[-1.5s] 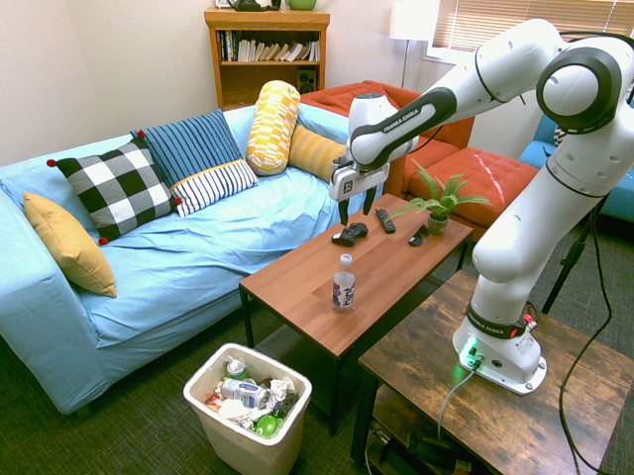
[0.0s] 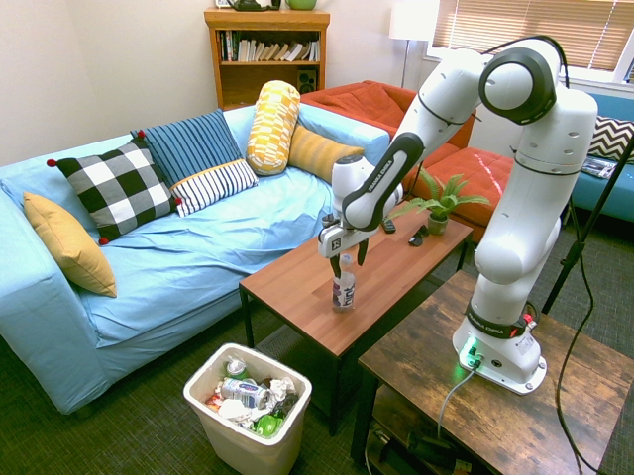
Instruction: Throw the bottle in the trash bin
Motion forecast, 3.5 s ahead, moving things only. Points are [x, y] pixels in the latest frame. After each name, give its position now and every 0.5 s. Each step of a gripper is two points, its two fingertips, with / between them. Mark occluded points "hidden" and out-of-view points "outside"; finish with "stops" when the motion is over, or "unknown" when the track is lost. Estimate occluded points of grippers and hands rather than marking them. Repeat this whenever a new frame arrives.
clear plastic bottle: [344, 286] [344, 286] [343, 285] [338, 273] [310, 271] [269, 299] [252, 327] [250, 330]
robot gripper: [338, 277]/[360, 265] [338, 277]/[357, 266] [338, 275]/[355, 266] [336, 263]/[349, 257] [309, 262]/[320, 255] [267, 292]/[278, 282] [249, 322]/[260, 309] [247, 325]/[258, 312]

